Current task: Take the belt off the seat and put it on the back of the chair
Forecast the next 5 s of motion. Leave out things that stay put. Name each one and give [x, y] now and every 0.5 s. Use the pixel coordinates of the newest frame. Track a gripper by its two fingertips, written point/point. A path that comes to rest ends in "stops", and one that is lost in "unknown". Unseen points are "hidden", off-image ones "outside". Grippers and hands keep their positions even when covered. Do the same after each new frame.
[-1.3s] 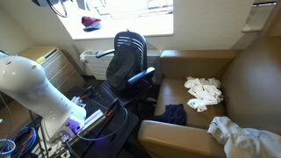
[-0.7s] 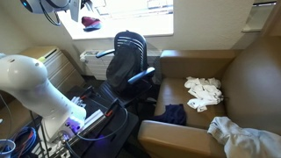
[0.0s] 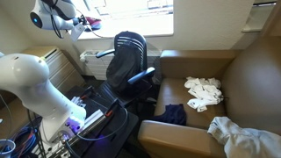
dark leather belt: [108, 38] [109, 38] [105, 45] [103, 56] [107, 49] [107, 42] [105, 39] [107, 33] [125, 26] [151, 20] [156, 18]
gripper: [87, 24]/[87, 24] [85, 31]/[85, 31] [76, 49]/[75, 49] [82, 55]/[82, 55] [84, 35]/[84, 36] [81, 8]/[80, 9] outside outside outside outside outside

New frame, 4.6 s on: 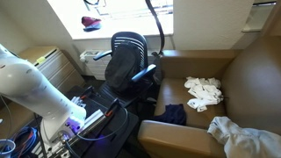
dark leather belt: [156, 18] [155, 18] [144, 18] [129, 21] [123, 24] [124, 26] [126, 29] [129, 34] [127, 35] [123, 39] [123, 42]
gripper: outside outside outside outside outside outside [103, 3]/[103, 4] [106, 29]/[105, 30] [107, 42]/[107, 43] [109, 46]/[107, 49] [102, 46]/[96, 51]

